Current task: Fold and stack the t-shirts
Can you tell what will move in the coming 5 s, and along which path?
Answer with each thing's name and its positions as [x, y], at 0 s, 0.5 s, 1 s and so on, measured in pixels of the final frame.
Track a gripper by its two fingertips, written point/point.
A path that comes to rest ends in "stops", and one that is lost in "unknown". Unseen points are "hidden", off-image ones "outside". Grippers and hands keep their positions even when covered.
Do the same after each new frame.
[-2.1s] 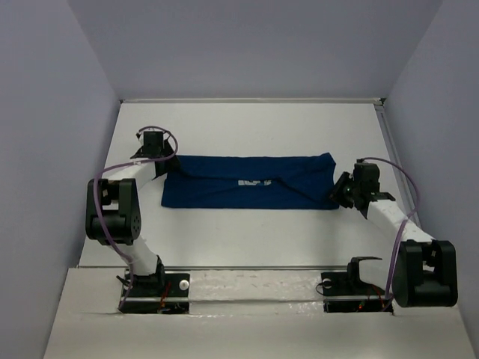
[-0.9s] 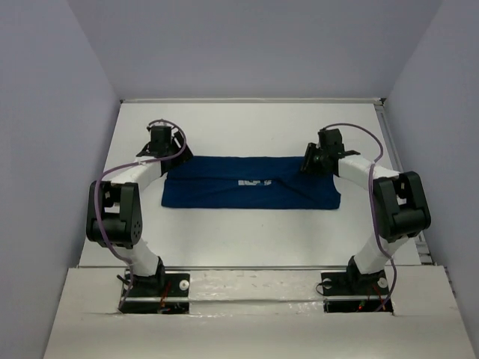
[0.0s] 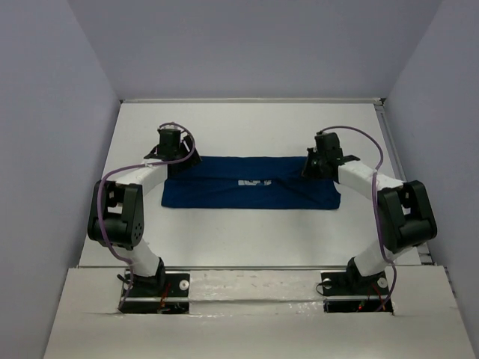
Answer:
robot's left gripper: [184, 166]/[199, 160] [185, 166]/[200, 160] [185, 166]/[200, 160] [206, 172]/[221, 169] [204, 178]/[219, 174] [201, 183]/[216, 179] [193, 176]/[209, 170] [167, 157]/[178, 150] [167, 157]/[174, 153] [171, 157]/[175, 155] [175, 153]/[176, 152]
robot's right gripper: [301, 174]/[301, 174] [279, 197]/[286, 199] [316, 164]/[316, 164] [324, 159]/[329, 163] [328, 156]/[328, 156] [332, 139]/[332, 139] [330, 138]/[339, 144] [322, 175]/[322, 175] [320, 175]/[320, 175] [319, 176]/[319, 176] [315, 179]/[320, 182]

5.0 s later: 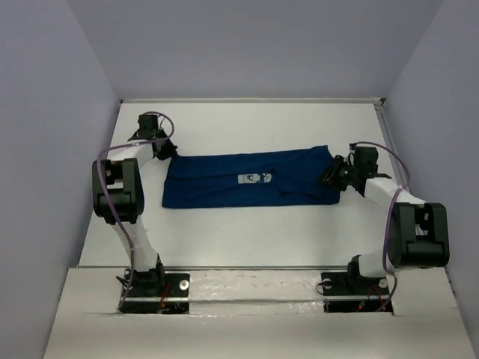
robot's left gripper: [175, 153]/[176, 152] [171, 142]/[171, 141] [172, 142]/[173, 141] [157, 150]/[171, 133] [174, 152]/[194, 140] [183, 165]/[204, 155] [187, 165]/[207, 156] [193, 168]/[213, 160] [196, 173]/[217, 166] [175, 169]/[194, 157] [178, 156]/[198, 145]
robot's right gripper: [315, 179]/[320, 182] [316, 183]/[323, 188] [319, 188]/[326, 193] [316, 181]/[318, 182] [277, 183]/[285, 184] [280, 187]/[286, 187] [277, 194]/[277, 194] [271, 197]/[282, 198] [297, 182]/[297, 182] [307, 201]/[309, 201] [307, 174]/[307, 174]

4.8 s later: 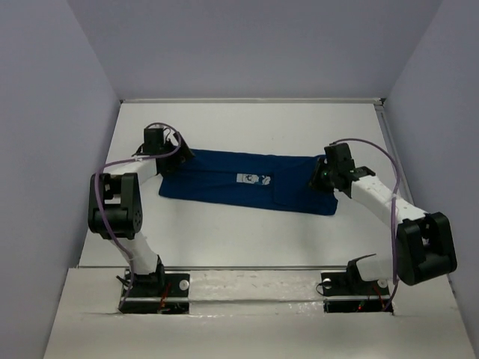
dark blue t-shirt: [249, 181] [249, 181] [243, 170] [235, 152] [234, 149] [234, 149] [250, 166] [267, 177] [270, 179] [271, 178] [248, 169]
robot's left gripper: [176, 167]/[194, 155] [194, 141]/[216, 135] [188, 144]/[213, 139] [179, 149]/[205, 143] [194, 137]/[196, 137] [196, 137]/[199, 137] [196, 140]/[211, 137] [218, 150]/[229, 147] [245, 141]/[249, 140] [253, 134]/[253, 134] [211, 134]/[218, 128]
robot's right gripper: [308, 185]/[312, 187] [304, 182]/[304, 182] [295, 172]/[295, 172] [265, 111]/[281, 119] [236, 177]/[247, 180] [216, 177]/[220, 180] [256, 197]/[256, 197] [307, 197]/[318, 205] [307, 186]/[319, 193] [306, 191]/[318, 197] [301, 194]/[317, 202]

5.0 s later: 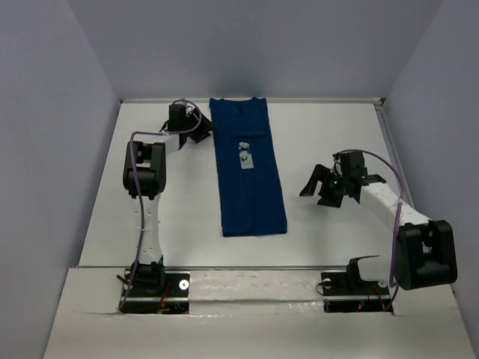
dark blue t-shirt: [248, 169] [248, 169] [248, 169] [248, 169] [250, 180] [250, 164] [249, 153] stops
robot's left gripper: [211, 134]/[218, 128] [199, 198]/[210, 192] [219, 235]/[229, 230] [223, 236]/[226, 234] [221, 246]/[222, 245] [225, 184]/[225, 184] [219, 153]/[219, 153] [220, 150]/[221, 149] [214, 141]/[227, 136] [230, 184]/[235, 182] [229, 185]/[234, 183]
robot's right gripper: [301, 194]/[317, 202] [288, 223]/[295, 226] [283, 227]/[287, 229] [284, 230]/[284, 230] [286, 243]/[286, 243] [292, 175]/[292, 175] [281, 153]/[281, 153] [277, 146]/[277, 146] [282, 144]/[285, 145] [278, 179]/[293, 184] [281, 186]/[281, 186]

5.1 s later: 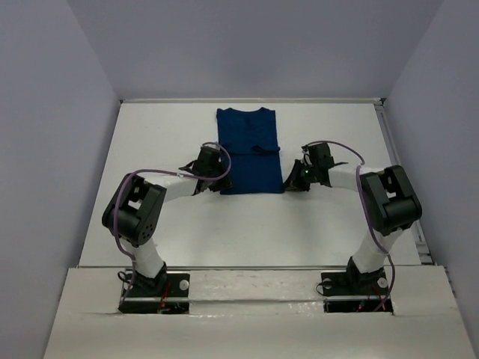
dark blue t-shirt: [249, 153] [257, 173] [258, 177] [258, 177] [258, 177] [258, 177] [258, 177] [258, 177] [258, 177] [258, 178] [258, 182]
robot's left gripper: [228, 187]/[233, 185] [236, 212]/[241, 211] [232, 213]/[237, 212] [233, 214]/[239, 213] [232, 217]/[237, 216] [223, 208]/[234, 207] [219, 222]/[230, 220] [222, 221]/[230, 219] [226, 219]/[231, 217] [228, 218]/[229, 218] [227, 224]/[228, 224]
robot's right gripper: [282, 189]/[282, 189] [290, 209]/[302, 213] [272, 185]/[272, 185] [259, 185]/[259, 185] [256, 155]/[256, 155] [275, 173]/[275, 173] [290, 214]/[301, 218] [288, 218]/[296, 222] [288, 218]/[294, 221] [291, 219]/[292, 220] [293, 223]/[293, 223]

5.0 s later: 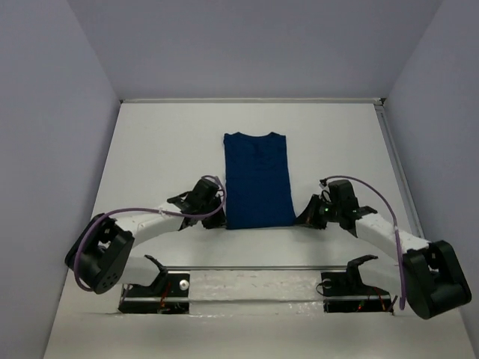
dark blue t-shirt: [258, 182] [257, 176] [257, 171] [256, 165] [255, 163] stops
robot's left gripper: [227, 224]/[228, 224] [226, 177]/[227, 177] [222, 146]/[223, 146] [225, 141]/[226, 141] [207, 131]/[223, 125] [232, 173]/[233, 172] [226, 181]/[226, 181] [241, 135]/[242, 134] [226, 139]/[227, 139] [213, 101]/[219, 99] [143, 96]/[172, 90]
robot's right gripper: [293, 223]/[293, 223] [298, 182]/[298, 182] [293, 151]/[293, 151] [290, 143]/[290, 143] [287, 132]/[298, 137] [281, 177]/[281, 177] [285, 179]/[285, 179] [276, 138]/[276, 138] [280, 145]/[280, 145] [279, 108]/[294, 116] [360, 97]/[385, 102]

